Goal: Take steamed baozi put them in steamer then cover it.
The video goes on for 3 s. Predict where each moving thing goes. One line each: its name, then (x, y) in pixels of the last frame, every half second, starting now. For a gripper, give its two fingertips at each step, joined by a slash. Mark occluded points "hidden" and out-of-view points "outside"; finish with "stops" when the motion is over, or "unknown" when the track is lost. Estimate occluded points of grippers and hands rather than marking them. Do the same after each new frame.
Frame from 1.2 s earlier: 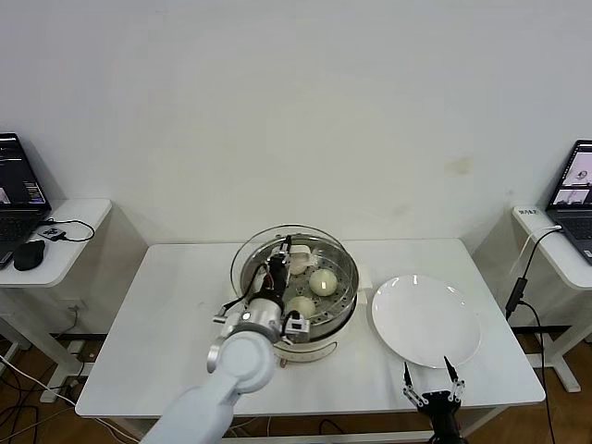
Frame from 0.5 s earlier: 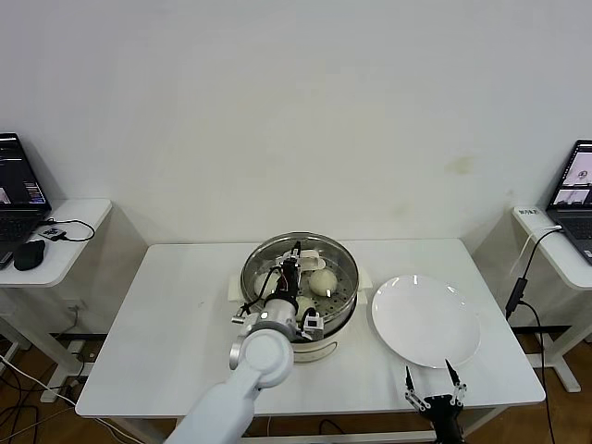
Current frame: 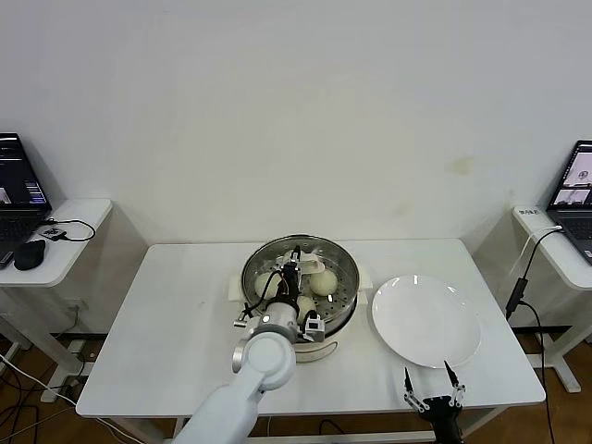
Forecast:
robot's left gripper: (299, 246)/(299, 248) (296, 245)/(297, 248) (294, 239)/(296, 257) (275, 249)/(286, 278) (194, 283)/(234, 304) (154, 338)/(198, 340) (142, 358)/(185, 355)
robot's right gripper: (444, 362)/(406, 368) (442, 363)/(405, 369) (441, 364)/(404, 370) (441, 366)/(404, 372) (435, 369)/(398, 376) (441, 374)/(404, 383) (434, 373)/(396, 383)

